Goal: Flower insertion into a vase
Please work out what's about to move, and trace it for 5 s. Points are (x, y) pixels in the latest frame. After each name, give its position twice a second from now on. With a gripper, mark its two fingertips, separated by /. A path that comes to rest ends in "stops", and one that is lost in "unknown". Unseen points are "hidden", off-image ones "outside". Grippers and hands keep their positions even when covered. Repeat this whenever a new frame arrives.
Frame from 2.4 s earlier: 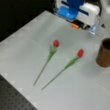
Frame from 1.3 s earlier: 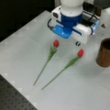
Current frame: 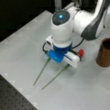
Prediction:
red tulip: (64, 69) (64, 69) (64, 69) (64, 69) (64, 69) (64, 69) (64, 69) (64, 69) (66, 59) (69, 47) (72, 35)
gripper: (58, 57)/(69, 65) (56, 63)/(67, 71) (56, 65)/(66, 72) (56, 65)/(67, 73) (57, 66)/(68, 73) (58, 66)/(68, 74) (61, 69)/(65, 71) (63, 69)/(63, 70) (65, 60)/(65, 60) (69, 43)/(69, 43) (72, 34)/(73, 34)

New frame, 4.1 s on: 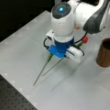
red tulip: (66, 56) (70, 44) (73, 33) (74, 27) (80, 23) (91, 19) (97, 18) stops
gripper: (65, 56)/(66, 56) (70, 40)/(70, 41) (73, 32)/(73, 32) (73, 29)/(74, 29) (76, 24)/(77, 25) (95, 16)/(96, 17) (98, 16)/(99, 17) stops

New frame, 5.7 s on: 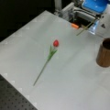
red tulip: (97, 18) (98, 19) (99, 21) (100, 24) (102, 27) (105, 28) hidden hidden hidden hidden (107, 39)
gripper: (98, 16)/(99, 17) (101, 17)/(102, 17) (100, 17)/(101, 17) (103, 18)/(104, 18) outside outside outside outside outside outside outside

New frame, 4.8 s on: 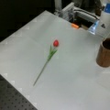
red tulip: (107, 37) (107, 40) (107, 40) (107, 40) (107, 39) (108, 39) (108, 42) (108, 44) (108, 45) (108, 46) hidden

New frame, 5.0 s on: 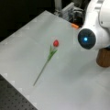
gripper: outside outside (104, 29)/outside (92, 26)/(107, 34) (85, 17)/(100, 25) (66, 14)/(79, 21) (45, 20)/(56, 26) (37, 30)/(47, 36) (37, 38)/(47, 45) (39, 45)/(49, 51) (41, 51)/(51, 56)

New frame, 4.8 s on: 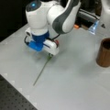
red tulip: (47, 62) (47, 62) (47, 62) (47, 62) (47, 62) (46, 62) (45, 62) (46, 56) (48, 49) (50, 39) (56, 32)
gripper: (40, 49)/(50, 55) (41, 54)/(51, 59) (42, 56)/(52, 62) (42, 57)/(52, 63) (41, 58)/(51, 64) (43, 59)/(49, 62) (46, 61)/(47, 61) (47, 56)/(48, 56) (50, 49)/(51, 49) (51, 38)/(52, 38) (58, 31)/(58, 31)

